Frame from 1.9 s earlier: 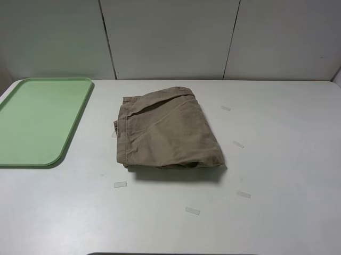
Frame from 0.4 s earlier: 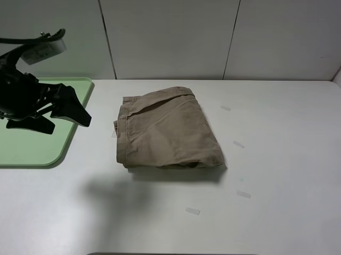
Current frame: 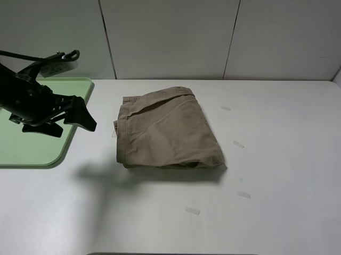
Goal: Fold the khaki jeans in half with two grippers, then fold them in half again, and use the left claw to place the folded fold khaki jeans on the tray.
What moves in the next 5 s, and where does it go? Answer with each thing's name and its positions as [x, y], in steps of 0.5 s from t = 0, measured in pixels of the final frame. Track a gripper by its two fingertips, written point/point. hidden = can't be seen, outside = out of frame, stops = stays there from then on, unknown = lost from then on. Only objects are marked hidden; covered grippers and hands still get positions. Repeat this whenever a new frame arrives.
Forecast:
folded khaki jeans: [166, 131] [166, 131] [166, 131] [166, 131] [170, 130] [175, 129] [173, 128] [164, 127] [141, 126] [84, 115] [50, 110]
left black gripper: [95, 130]/[61, 136] [107, 125]/[77, 131] [121, 120]/[96, 127] [129, 129]/[106, 138] [139, 133]/[121, 141] [153, 132]/[141, 138] [150, 129]/[143, 134] [136, 125]/[131, 128] [111, 119]/[108, 120] [56, 104]/[53, 105] [19, 98]/[16, 100]

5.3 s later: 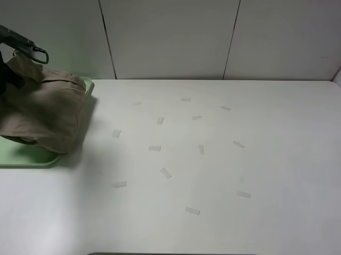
folded khaki jeans: [36, 105] [29, 101] [26, 101] [26, 110] stops
left black gripper: [2, 95]/[0, 97] outside outside [12, 93]/[0, 98] outside outside outside outside outside outside outside

